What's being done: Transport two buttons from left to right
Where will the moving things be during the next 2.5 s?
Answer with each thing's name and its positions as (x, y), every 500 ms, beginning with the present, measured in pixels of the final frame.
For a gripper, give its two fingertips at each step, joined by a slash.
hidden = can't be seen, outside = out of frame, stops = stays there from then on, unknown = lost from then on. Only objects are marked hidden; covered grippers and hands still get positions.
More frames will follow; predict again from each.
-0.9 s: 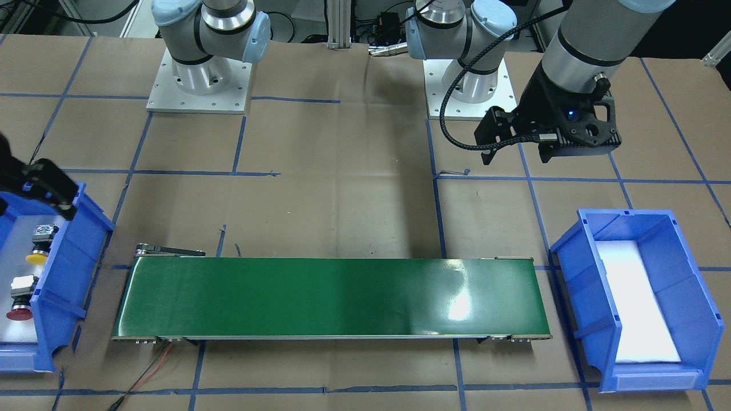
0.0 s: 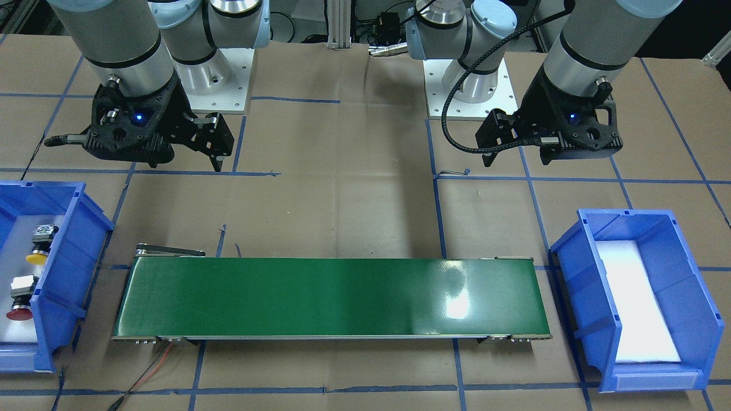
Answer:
robot's right gripper: (217, 167)/(159, 163) (216, 150)/(159, 146) stops

